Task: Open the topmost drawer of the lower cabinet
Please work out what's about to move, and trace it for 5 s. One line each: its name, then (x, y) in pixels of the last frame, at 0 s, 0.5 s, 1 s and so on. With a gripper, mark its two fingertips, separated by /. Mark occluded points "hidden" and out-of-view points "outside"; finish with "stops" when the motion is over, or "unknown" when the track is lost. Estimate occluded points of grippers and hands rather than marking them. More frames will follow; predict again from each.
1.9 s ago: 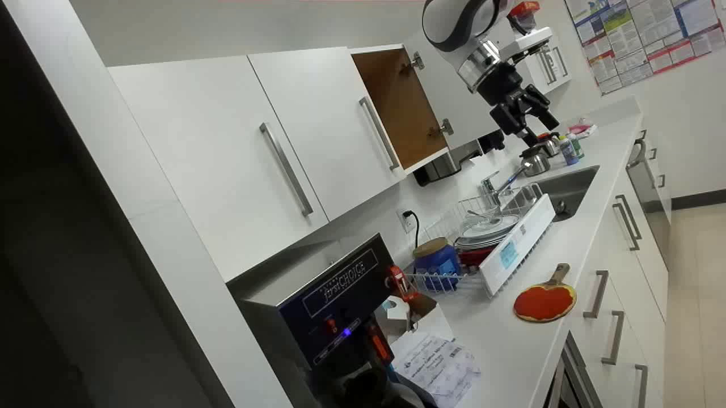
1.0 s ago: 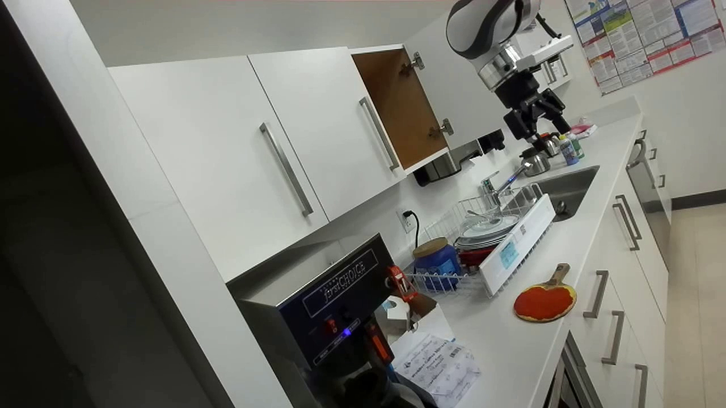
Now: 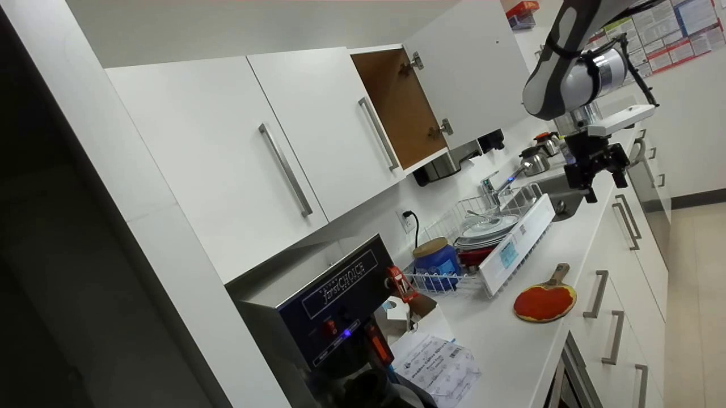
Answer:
gripper: (619, 188)/(593, 202) (612, 188)/(584, 201) (624, 212)/(590, 215) (640, 236)/(606, 229) (660, 268)/(625, 259) (661, 267)/(626, 258) (678, 272)/(644, 260) (685, 284)/(652, 268) (658, 293)/(628, 277) (652, 297)/(623, 281) (633, 303)/(610, 283)

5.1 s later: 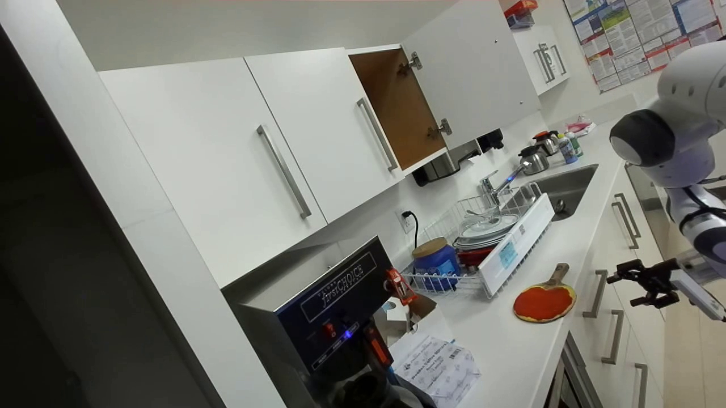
white drawer with metal handle: (585, 297) (585, 297) (585, 297) (585, 297) (587, 297) (596, 298) (609, 299) (622, 301) (633, 301) stops
gripper: (631, 303)/(609, 284) (618, 302)/(601, 282) (603, 303)/(591, 286) (594, 297)/(591, 292) (595, 296)/(592, 292) (613, 295)/(611, 291) (645, 291)/(643, 286) (670, 291)/(668, 286) (695, 291)/(693, 286) (701, 296)/(695, 284) (725, 298)/(712, 272)

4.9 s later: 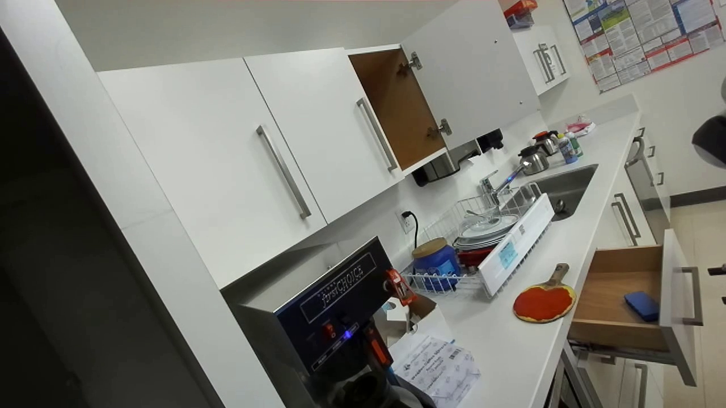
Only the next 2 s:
gripper: (722, 300)/(709, 275) outside/(718, 239) (714, 238)/(685, 221) (681, 227)/(652, 222) (674, 226)/(646, 224)

